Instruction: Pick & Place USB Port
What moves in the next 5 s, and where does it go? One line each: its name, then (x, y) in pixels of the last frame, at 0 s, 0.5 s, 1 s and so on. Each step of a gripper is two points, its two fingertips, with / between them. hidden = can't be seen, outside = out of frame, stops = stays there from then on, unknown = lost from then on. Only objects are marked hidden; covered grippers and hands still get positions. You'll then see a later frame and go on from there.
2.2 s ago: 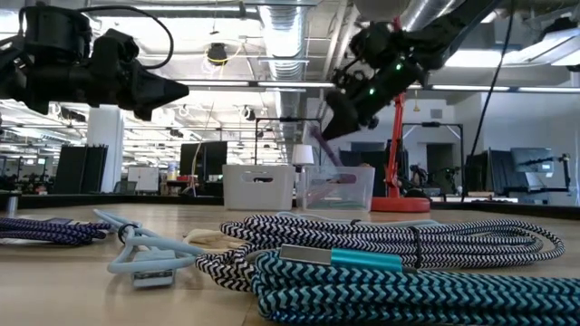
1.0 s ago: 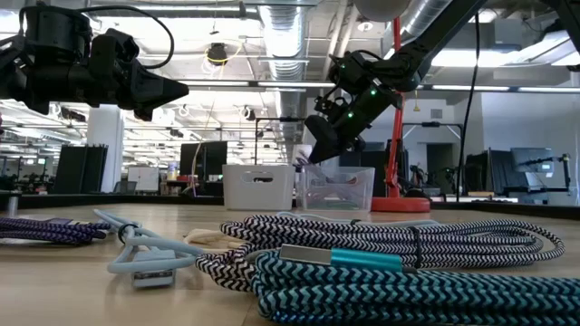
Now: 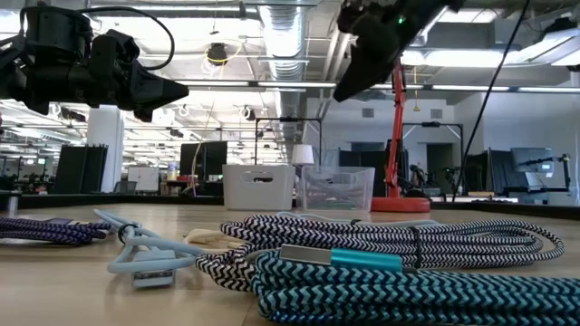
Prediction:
pale gray-blue cable bundle: (358, 223) (358, 223) (358, 223) (358, 223) (358, 223) (361, 223) (367, 222) (392, 218) (391, 225) stops
cream cable bundle: (317, 239) (317, 239) (317, 239) (317, 239) (317, 239) (317, 239) (317, 239) (339, 239) stops
robot's right gripper: (334, 99)/(336, 101) (350, 128)/(354, 130) (320, 154)/(321, 156) (333, 186)/(337, 182) (302, 175)/(307, 183) (320, 218)/(325, 214) (334, 247)/(336, 241) (333, 242)/(333, 241) (321, 153)/(321, 153) (375, 153)/(375, 154) (384, 146)/(382, 150)

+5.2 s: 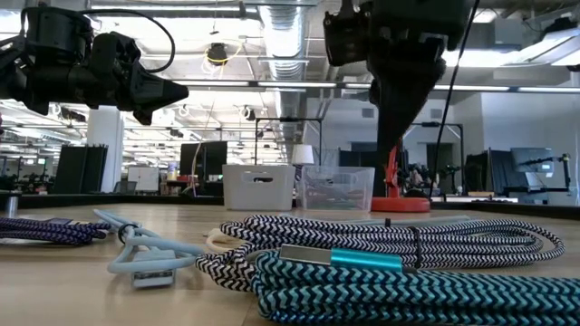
pale gray-blue cable bundle: (391, 225) (391, 225) (391, 225) (395, 224) (385, 203) (357, 152) (334, 114) (334, 125) (336, 127) (336, 162) (335, 180)
robot's right gripper: (383, 151)/(381, 157) (392, 190)/(391, 192) (385, 201)/(385, 204) (388, 257)/(386, 252) (383, 250)/(382, 249) (341, 143)/(341, 143) (332, 111)/(332, 111) (332, 124)/(332, 124) (333, 124)/(333, 124) (329, 151)/(329, 151) (334, 180)/(334, 180)

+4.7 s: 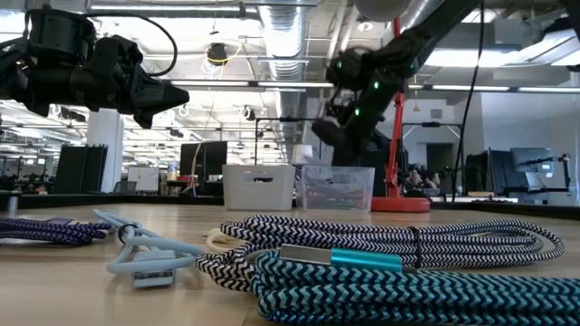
pale gray-blue cable bundle: (335, 177) (335, 181) (335, 186) stops
cream cable bundle: (339, 239) (339, 239) (339, 239) (339, 239) (339, 239) (339, 239) (339, 239) (339, 239) (343, 228) (344, 199) (325, 126)
robot's right gripper: (331, 169)/(331, 169) (328, 168)/(331, 168) (317, 130)/(326, 132) (327, 100)/(329, 105) (350, 144)/(345, 148) (401, 177)/(378, 187) (381, 177)/(365, 184) (393, 242)/(375, 237) (382, 240)/(379, 239) (372, 214)/(372, 214) (334, 129)/(334, 129)

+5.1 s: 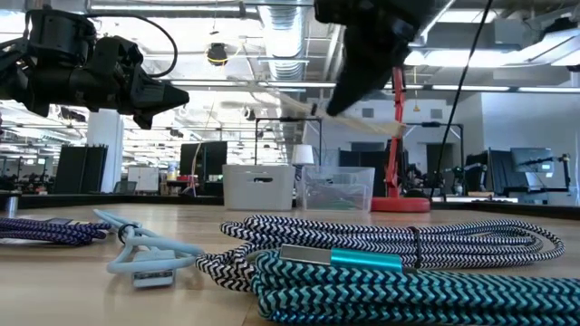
cream cable bundle: (322, 111) (314, 120) (324, 131) (335, 156) (337, 171) (337, 177) stops
black-and-white braided cable: (381, 247) (381, 247) (381, 247) (381, 247) (381, 247) (381, 247) (381, 247) (381, 247) (379, 246) (372, 240) (342, 214)
robot's right gripper: (329, 116)/(329, 116) (322, 121)/(322, 121) (328, 133)/(328, 133) (333, 153)/(333, 153) (335, 169)/(337, 169) (331, 134)/(335, 136) (352, 94)/(351, 98) (404, 86)/(397, 96) (498, 185)/(456, 194) (541, 251)/(487, 249) (494, 247)/(491, 247)

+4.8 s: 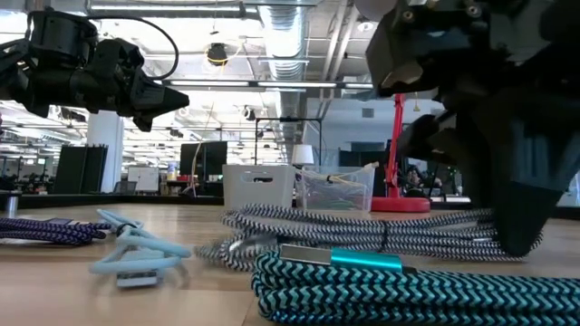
black-and-white braided cable: (368, 237) (311, 177) (257, 70) (250, 70) (255, 53) (254, 40) (243, 43) (233, 47) (238, 48) (249, 84) (256, 130)
robot's left gripper: (188, 102)/(187, 99) (188, 98)/(187, 95) (189, 55)/(184, 48) (214, 63)/(208, 54) (212, 53)/(204, 43) (209, 32)/(199, 21) (209, 28)/(199, 18) (207, 25)/(202, 20) (208, 24)/(208, 24) (224, 70)/(224, 70) (240, 109)/(240, 109)
robot's right gripper: (514, 252)/(503, 252) (412, 193)/(411, 193) (311, 102)/(311, 102) (290, 100)/(290, 100) (291, 93)/(291, 93) (283, 75)/(283, 75) (271, 86)/(271, 86) (268, 84)/(268, 84) (266, 76)/(268, 77) (307, 43)/(307, 47) outside

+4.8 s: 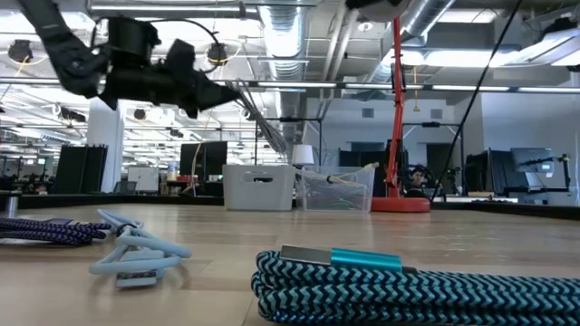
black-and-white braided cable: (257, 116) (253, 157) (252, 168) (235, 166) (214, 182) (213, 184) (211, 185) (210, 186) (210, 186) (210, 186) (213, 178)
robot's left gripper: (238, 96)/(238, 96) (236, 138)/(236, 138) (239, 153)/(240, 152) (242, 90)/(244, 85) (224, 44)/(221, 38) (214, 113)/(215, 110) (204, 164)/(206, 167) (208, 170)/(212, 172) (209, 184)/(213, 187) (211, 194)/(215, 197) (217, 190)/(217, 190)
robot's right gripper: outside/(347, 6) outside outside outside (382, 10)/(379, 15) stops

